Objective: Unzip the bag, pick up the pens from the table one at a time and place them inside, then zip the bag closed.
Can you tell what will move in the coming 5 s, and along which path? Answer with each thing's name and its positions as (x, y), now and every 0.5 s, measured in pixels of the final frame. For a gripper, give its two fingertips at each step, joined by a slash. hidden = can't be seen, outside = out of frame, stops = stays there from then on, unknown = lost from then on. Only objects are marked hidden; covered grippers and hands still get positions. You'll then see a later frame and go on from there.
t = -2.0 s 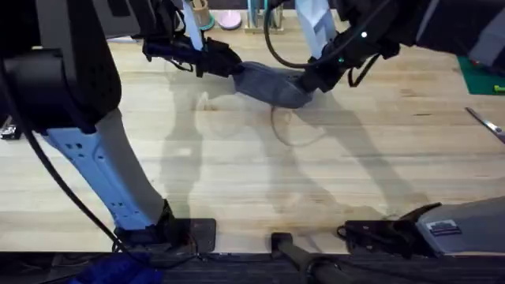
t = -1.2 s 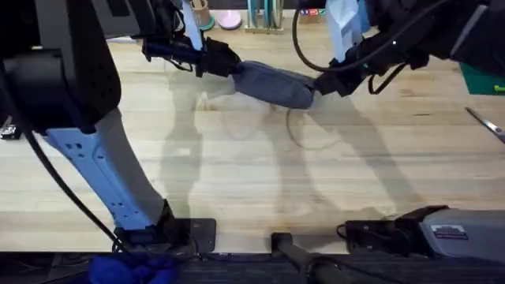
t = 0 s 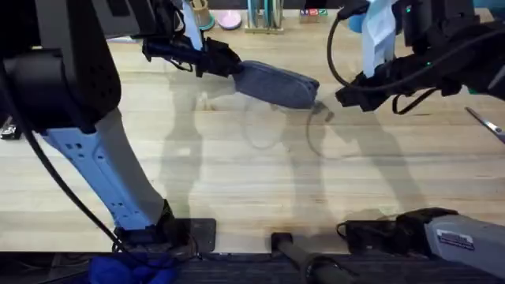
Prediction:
robot's right gripper: (339, 94)/(339, 94) (326, 101)/(354, 80) (326, 100)/(355, 84) (318, 97)/(345, 87) (310, 94)/(335, 87) (302, 94)/(324, 89) (298, 91)/(320, 87) (295, 91)/(315, 88) (294, 91)/(314, 89) (292, 90)/(312, 87) (290, 88)/(309, 86)

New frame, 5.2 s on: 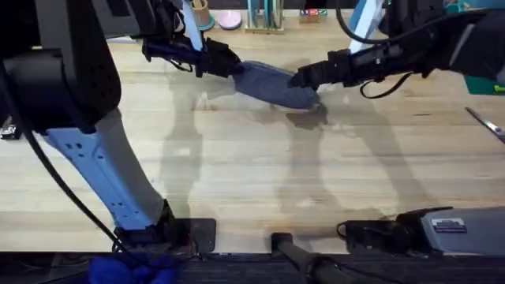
robot's right gripper: (290, 83)/(309, 82) (282, 86)/(300, 83) (279, 88)/(298, 80) (294, 93)/(319, 82) (308, 95)/(338, 81) (307, 92)/(337, 78) (301, 93)/(330, 81) (298, 95)/(328, 84) (297, 92)/(322, 84) (306, 89)/(312, 87) (309, 88)/(309, 88)

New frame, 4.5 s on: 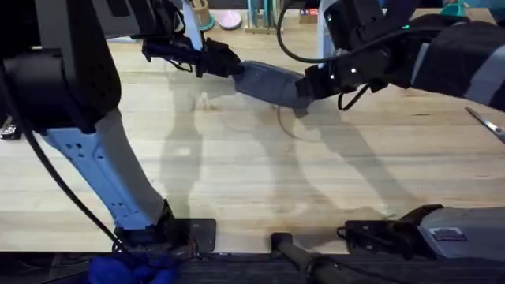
robot's right gripper: (306, 89)/(312, 87) (309, 88)/(309, 88) (309, 89)/(309, 89) (314, 90)/(314, 90) (322, 88)/(322, 88) (328, 91)/(328, 91) (332, 97)/(332, 97) (334, 99)/(334, 99) (337, 100)/(337, 100) (335, 104)/(354, 99) (331, 105)/(363, 97)

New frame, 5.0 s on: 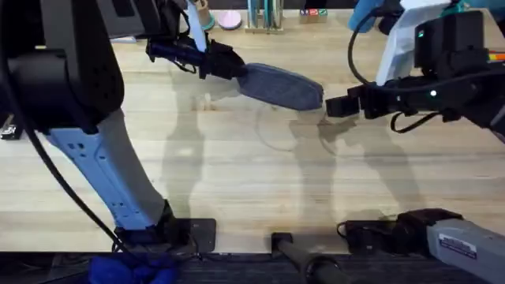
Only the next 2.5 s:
robot's left gripper: (247, 68)/(247, 68) (245, 66)/(248, 73) (240, 64)/(247, 82) (237, 68)/(246, 82) (227, 62)/(240, 77) (213, 60)/(239, 76)
robot's right gripper: (331, 105)/(363, 97) (335, 104)/(369, 95) (339, 92)/(375, 83) (340, 93)/(375, 83) (340, 98)/(375, 88) (325, 104)/(359, 90)

